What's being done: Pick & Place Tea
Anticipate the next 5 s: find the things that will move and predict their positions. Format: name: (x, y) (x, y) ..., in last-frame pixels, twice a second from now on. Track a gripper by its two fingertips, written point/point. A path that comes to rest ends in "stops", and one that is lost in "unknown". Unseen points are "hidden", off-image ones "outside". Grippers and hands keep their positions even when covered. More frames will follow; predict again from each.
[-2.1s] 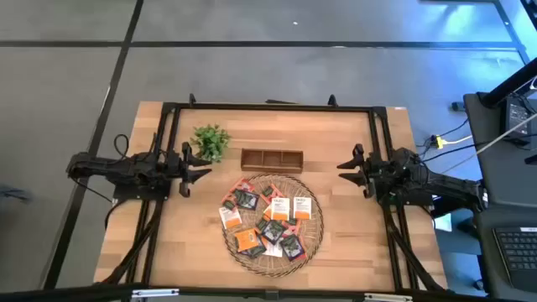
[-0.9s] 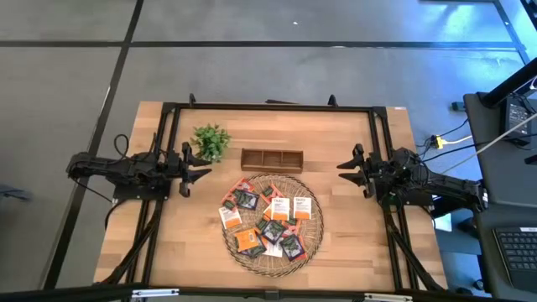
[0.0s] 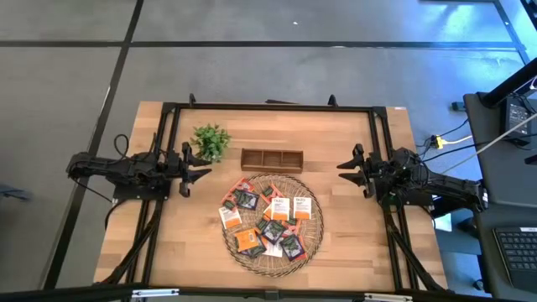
robot's right gripper: (339, 174)/(337, 167) (339, 174)/(337, 167) (339, 174)/(337, 167) (339, 174)/(337, 167) (339, 174)/(337, 167) (339, 174)/(337, 167) (339, 174)/(337, 167) (339, 174)/(337, 168) (339, 172)/(337, 166) (338, 172)/(337, 165) (337, 166)/(337, 155)

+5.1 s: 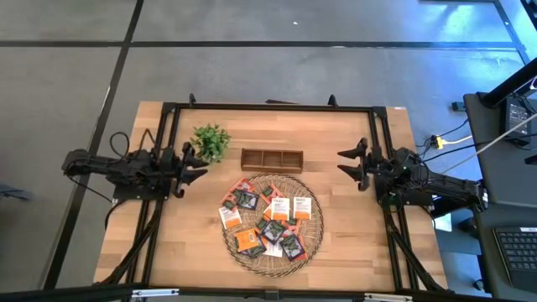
robot's left gripper: (209, 165)/(207, 171) (244, 181)/(242, 188) (284, 198)/(283, 203) (283, 223)/(283, 223) (283, 220)/(283, 220) (290, 212)/(290, 212) (305, 219)/(305, 219) (300, 218)/(300, 218) stops
robot's right gripper: (337, 165)/(338, 153) (338, 162)/(338, 150) (338, 167)/(337, 154) (338, 167)/(337, 154) (337, 168)/(336, 155) (337, 166)/(337, 154) (335, 167)/(336, 155) (334, 172)/(333, 160) (334, 179)/(331, 168) (329, 188)/(329, 181) (321, 191)/(322, 183)

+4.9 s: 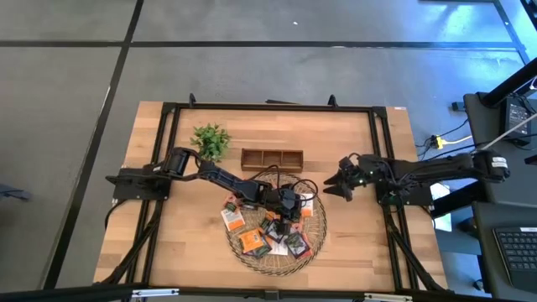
white and orange tea bag: (305, 205) (305, 205) (305, 205) (305, 205) (305, 205) (305, 205) (304, 199) (296, 171) (291, 152) stops
robot's left gripper: (297, 215)/(297, 215) (297, 215)/(297, 215) (297, 215)/(297, 215) (297, 215)/(297, 215) (297, 215)/(297, 215) (297, 215)/(297, 215) (294, 213)/(294, 214) (285, 202)/(285, 203) (282, 197)/(282, 197) stops
robot's right gripper: (322, 191)/(324, 183) (313, 194)/(316, 186) (305, 200)/(308, 192) (308, 202)/(309, 198) (308, 201)/(309, 199) (308, 200)/(308, 200) (308, 195)/(308, 195) (303, 163)/(303, 163) (295, 151)/(295, 151) (295, 149)/(295, 149) (295, 147)/(295, 147)

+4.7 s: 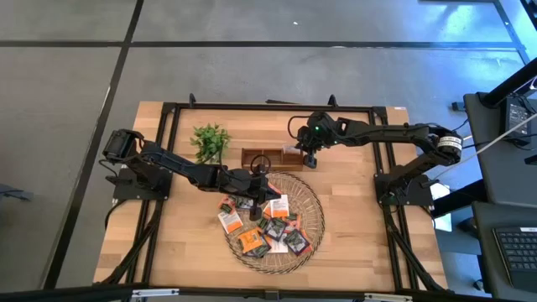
robot's left gripper: (281, 196)/(281, 197) (281, 196)/(281, 197) (281, 196)/(281, 197) (281, 196)/(281, 197) (281, 197)/(281, 197) (276, 217)/(276, 217) (276, 220)/(276, 220) (274, 216)/(274, 216) stops
robot's right gripper: (295, 147)/(295, 147) (296, 149)/(296, 149) (295, 149)/(295, 148) (297, 146)/(297, 143) (295, 139)/(296, 136) (289, 189)/(289, 186) (286, 199)/(286, 193) (283, 197)/(284, 190) (284, 200)/(285, 193) (285, 198)/(285, 195) (286, 194)/(286, 194)

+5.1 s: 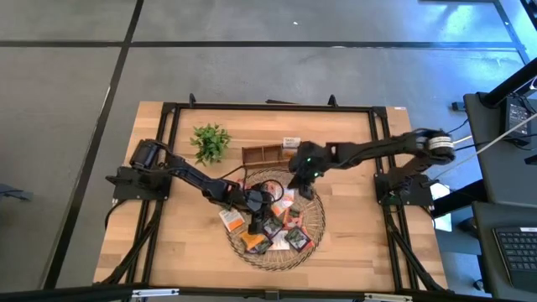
white and orange tea bag: (284, 195) (292, 153) stops
robot's left gripper: (274, 215)/(274, 215) (280, 205)/(280, 205) (280, 205)/(280, 205) (278, 205)/(278, 205) (278, 205)/(278, 205) (278, 205)/(278, 205) (278, 205)/(278, 205) (276, 210)/(276, 210) stops
robot's right gripper: (288, 188)/(288, 188) (297, 149)/(297, 149) (294, 150)/(294, 149) (292, 145)/(292, 145) (295, 144)/(295, 144) (295, 145)/(295, 143) (299, 136)/(301, 128) (292, 181)/(291, 174) (289, 193)/(289, 186) (287, 196)/(288, 191) (288, 202)/(289, 197)

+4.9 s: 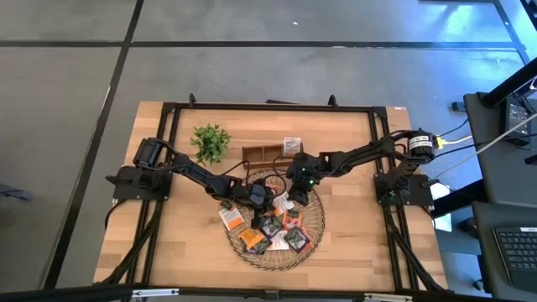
white and orange tea bag: (292, 147) (292, 147) (292, 147) (292, 147) (292, 146) (292, 146) (292, 145) (291, 141) (291, 138) stops
white and orange tea bag: (292, 148) (292, 148) (292, 148) (292, 148) (292, 148) (292, 148) (292, 147) (291, 143) (291, 140) stops
white and orange tea bag: (282, 204) (282, 203) (281, 202) (281, 202) (283, 198) (286, 184) (292, 147) (291, 144) (291, 141) stops
robot's right gripper: (287, 200)/(288, 195) (289, 206)/(289, 201) (290, 207)/(291, 202) (290, 206)/(290, 204) (290, 202)/(290, 202) (294, 185)/(294, 185) (302, 146)/(302, 146) (304, 144)/(304, 143) (302, 145)/(302, 145) (303, 137)/(303, 137) (297, 135)/(297, 131)

